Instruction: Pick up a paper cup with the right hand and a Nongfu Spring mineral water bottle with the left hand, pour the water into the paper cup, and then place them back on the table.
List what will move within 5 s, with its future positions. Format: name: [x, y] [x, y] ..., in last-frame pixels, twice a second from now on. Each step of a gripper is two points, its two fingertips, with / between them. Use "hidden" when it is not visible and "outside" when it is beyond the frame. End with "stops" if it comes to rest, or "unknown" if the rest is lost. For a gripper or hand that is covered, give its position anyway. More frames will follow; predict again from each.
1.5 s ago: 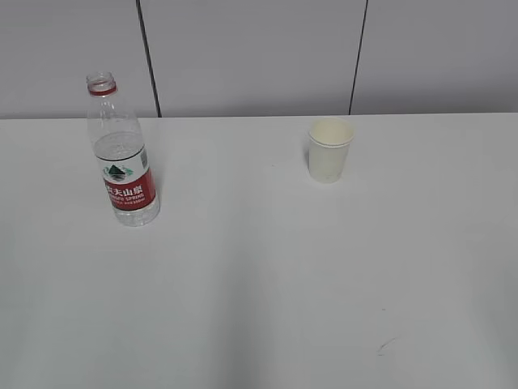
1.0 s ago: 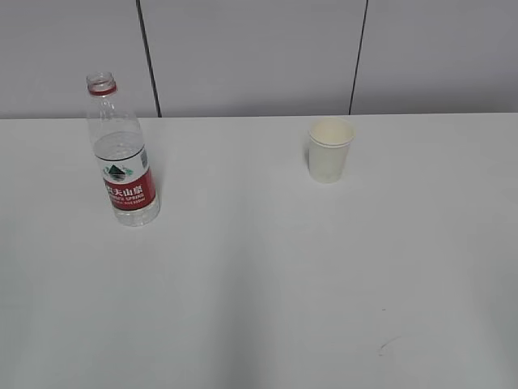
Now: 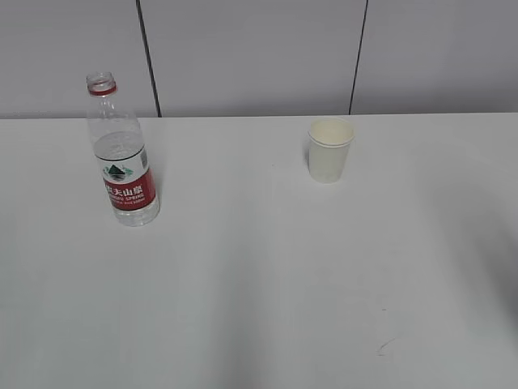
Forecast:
robot's right gripper: outside outside [458, 153]/[506, 143] [431, 167]/[476, 155] [404, 171]/[445, 156] [368, 174]/[402, 158] [339, 179]/[371, 162] [331, 171]/[362, 156] [318, 163]/[349, 152] [309, 156]/[338, 146] [308, 156]/[337, 146]

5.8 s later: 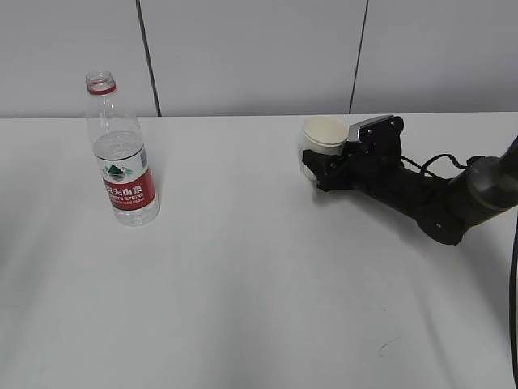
clear water bottle with red label: [122, 156] [122, 156] [122, 156] [122, 156] [122, 156] [122, 155] [121, 155] [120, 154] [114, 147] [112, 124] [140, 102]
white paper cup: [324, 148] [308, 144] [295, 140] [294, 142] [292, 143] [291, 144] [291, 144] [291, 145] [280, 152] [253, 168] [228, 175]
robot's left gripper: outside outside outside [35, 181]/[83, 186] [79, 219]/[124, 225] [99, 157]/[144, 159] [117, 163]/[156, 165] [122, 165]/[152, 167] [123, 165]/[149, 167] [118, 126]/[142, 134] [145, 101]/[165, 119]
robot's right gripper: [308, 156]/[331, 148] [298, 152]/[318, 141] [281, 153]/[297, 139] [280, 155]/[296, 141] [280, 155]/[295, 141] [279, 155]/[295, 141] [280, 155]/[295, 141] [279, 157]/[295, 142] [278, 162]/[292, 147] [241, 182]/[255, 164] [217, 191]/[230, 171]

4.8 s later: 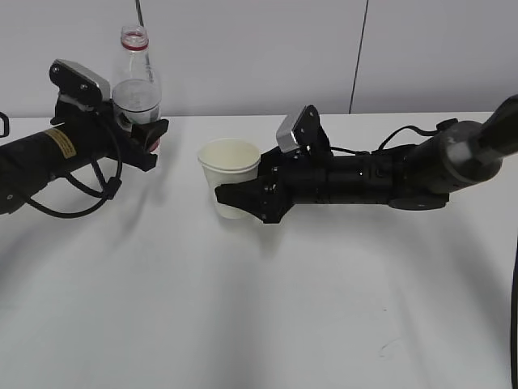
clear water bottle with red label: [138, 100] [144, 105] [149, 109] [152, 111] [153, 109] [153, 107] [152, 105] stops
white paper cup: [231, 177] [224, 174] [216, 174] [210, 173] [211, 173] [212, 174] stops
robot's left gripper: [141, 105]/[162, 120] [146, 99]/[165, 121] [150, 97]/[166, 123] [157, 96]/[171, 123] [160, 92]/[171, 121] [155, 83]/[167, 112] [148, 78]/[160, 106] [149, 76]/[160, 105] [150, 76]/[159, 104] [150, 73]/[159, 101] [151, 72]/[159, 100]
robot's right gripper: [221, 192]/[235, 172] [215, 188]/[229, 168] [206, 192]/[219, 170] [200, 188]/[214, 166] [201, 188]/[215, 166] [204, 190]/[218, 169] stops

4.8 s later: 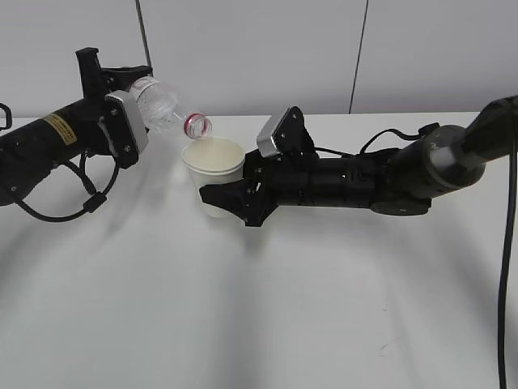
white paper cup: [215, 176] [215, 179] [215, 183] [215, 183] [214, 185] stops
robot's right gripper: [206, 191]/[221, 170] [206, 195]/[220, 174] [207, 198]/[222, 177] [207, 198]/[222, 177] [207, 201]/[221, 180] stops

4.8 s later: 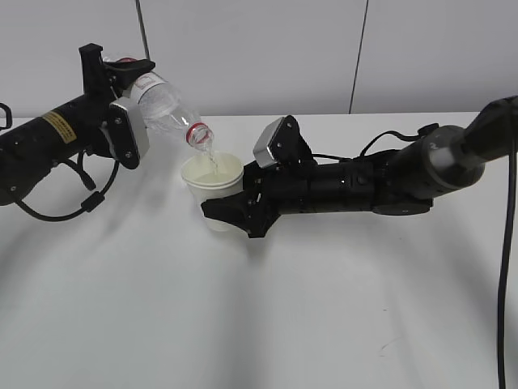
clear water bottle with red label: [156, 100] [151, 96] [142, 86] [137, 88] [134, 89] [134, 89] [134, 91] [135, 93] stops
white paper cup: [213, 191] [214, 181] [221, 165] [269, 147] [312, 137] [321, 145] [321, 151] stops
robot's left gripper: [153, 68]/[159, 96] [151, 68]/[160, 96] [144, 71]/[164, 94] [140, 90]/[161, 105] [139, 94]/[161, 106] [141, 97]/[163, 108] [141, 98]/[163, 108] [142, 100]/[163, 111] stops
robot's right gripper: [208, 205]/[221, 183] [208, 195]/[223, 173] [211, 176]/[228, 157] [246, 158]/[265, 142] [301, 144]/[321, 132] [308, 156]/[328, 145] [309, 159]/[328, 148] [308, 158]/[336, 145] [308, 167]/[335, 153] [320, 179]/[348, 166] [336, 175]/[367, 160]

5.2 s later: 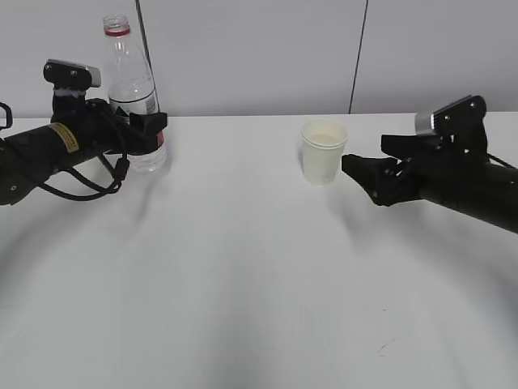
clear water bottle with red label: [134, 99] [141, 121] [145, 123] stops
robot's left gripper: [141, 109]/[162, 116] [150, 131]/[170, 136] [147, 141]/[178, 149] [128, 153]/[159, 159] [89, 113]/[126, 122] [79, 111]/[123, 124] [14, 186]/[72, 196] outside outside outside outside
robot's right gripper: [349, 162]/[382, 145] [359, 166]/[392, 149] [355, 170]/[385, 154] [353, 171]/[383, 152] [363, 180]/[397, 165] [402, 218]/[443, 197] [396, 243]/[435, 221] [438, 218]/[480, 190] outside outside outside

